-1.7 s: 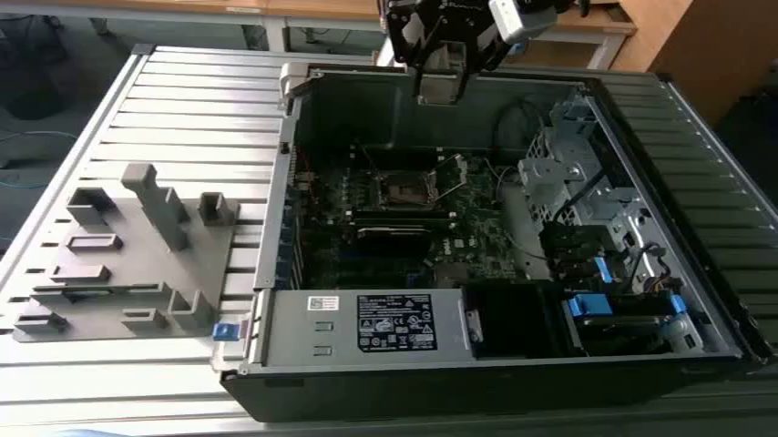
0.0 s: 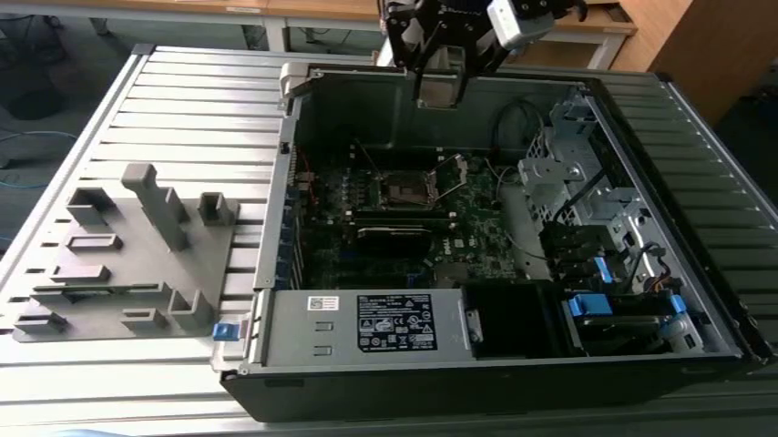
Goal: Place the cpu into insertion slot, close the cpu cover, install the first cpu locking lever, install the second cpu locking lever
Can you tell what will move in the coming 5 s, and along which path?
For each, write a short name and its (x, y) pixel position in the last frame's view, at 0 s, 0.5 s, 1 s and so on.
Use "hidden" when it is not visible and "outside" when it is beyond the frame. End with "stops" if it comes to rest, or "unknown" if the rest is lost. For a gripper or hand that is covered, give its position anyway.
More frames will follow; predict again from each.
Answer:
square silver CPU: (438, 93) (437, 97) (436, 101) (435, 103) (435, 106) (434, 108) (434, 110) stops

